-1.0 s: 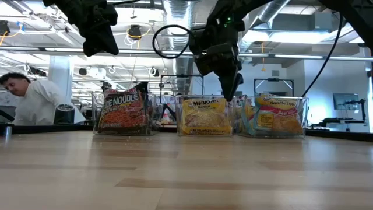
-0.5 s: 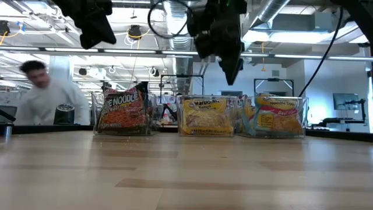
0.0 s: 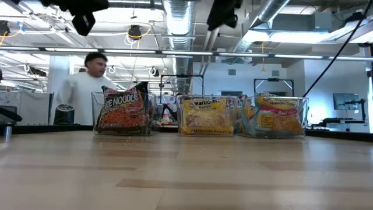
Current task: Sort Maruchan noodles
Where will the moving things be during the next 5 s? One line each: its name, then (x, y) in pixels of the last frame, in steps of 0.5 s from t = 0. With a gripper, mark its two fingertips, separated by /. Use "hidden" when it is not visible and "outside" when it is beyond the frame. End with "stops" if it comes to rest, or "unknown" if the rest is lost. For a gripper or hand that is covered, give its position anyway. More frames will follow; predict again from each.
robot's left gripper: (111, 7)/(111, 6) (101, 31)/(101, 30) (101, 55)/(100, 54) (100, 58)/(99, 57) (97, 68)/(96, 67) stops
robot's right gripper: (209, 27)/(210, 34) (215, 20)/(216, 26) (221, 4)/(222, 12) outside (274, 3)/(271, 13) (288, 31)/(283, 40) (307, 30)/(298, 40) (307, 42)/(299, 51) (303, 52)/(296, 60) stops

